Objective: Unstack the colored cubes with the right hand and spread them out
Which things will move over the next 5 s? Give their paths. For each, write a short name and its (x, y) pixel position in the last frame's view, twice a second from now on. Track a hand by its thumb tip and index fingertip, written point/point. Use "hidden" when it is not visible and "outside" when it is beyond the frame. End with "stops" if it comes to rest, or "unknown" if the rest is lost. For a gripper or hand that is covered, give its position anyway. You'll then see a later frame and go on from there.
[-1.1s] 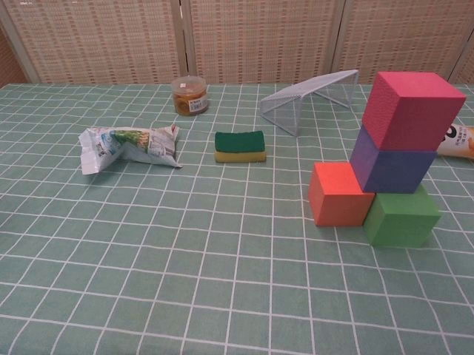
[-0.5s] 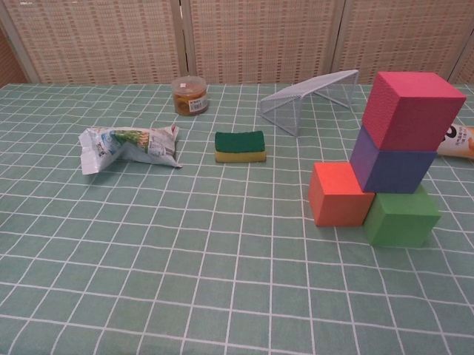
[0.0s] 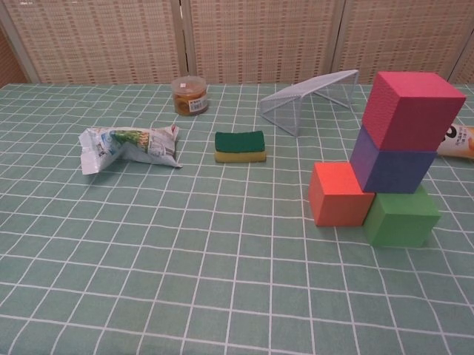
pink cube: (410, 110) (410, 110) (430, 88) hidden hidden hidden hidden hidden hidden hidden hidden
purple cube: (392, 158) (392, 158) (391, 158) (391, 158) (391, 158) (391, 158) (408, 144) (441, 115) hidden hidden hidden
right robot hand: outside (411, 134)/(385, 44) (408, 115)/(391, 47) outside outside outside (426, 173)/(398, 92) (455, 141)/(438, 72) outside outside (466, 208)/(431, 141)

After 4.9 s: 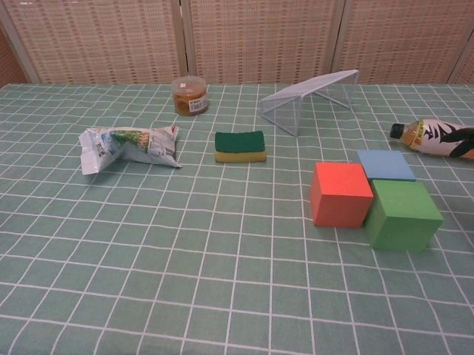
green cube: (402, 214) (401, 214) (391, 218) (392, 221) (416, 194) (473, 139) (472, 157) (464, 173) (465, 170) (467, 171) (472, 172)
blue cube: (381, 179) (378, 178) (359, 181) (355, 183) (358, 176) (358, 176) (358, 176) (358, 176) (364, 173) (389, 175) (423, 185)
red-orange cube: (340, 195) (338, 195) (318, 197) (313, 198) stops
right robot hand: (473, 203)/(441, 139) (434, 226)/(393, 148) (434, 255)/(377, 170) (425, 240)/(376, 154) (444, 212)/(410, 151) outside (461, 172)/(428, 96) (400, 208)/(359, 131) (381, 196)/(350, 137) (397, 191)/(375, 146) (435, 202)/(408, 154)

